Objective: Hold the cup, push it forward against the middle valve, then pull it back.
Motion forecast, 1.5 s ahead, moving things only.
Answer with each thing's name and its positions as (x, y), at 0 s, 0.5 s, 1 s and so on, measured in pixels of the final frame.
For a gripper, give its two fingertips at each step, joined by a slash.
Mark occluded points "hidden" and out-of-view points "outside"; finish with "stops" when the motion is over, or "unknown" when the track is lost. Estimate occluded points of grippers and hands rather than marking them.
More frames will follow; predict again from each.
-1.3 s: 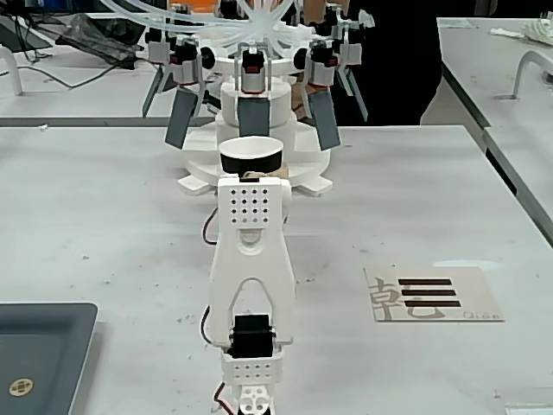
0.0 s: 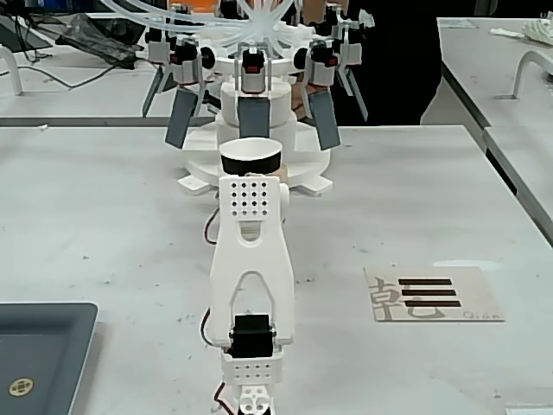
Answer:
white cup with black band: (251, 163) (251, 150) (251, 153) (251, 167)
robot gripper: (227, 174)/(275, 171) (226, 160)/(276, 158) (226, 164)/(276, 162) (227, 179)/(276, 176)

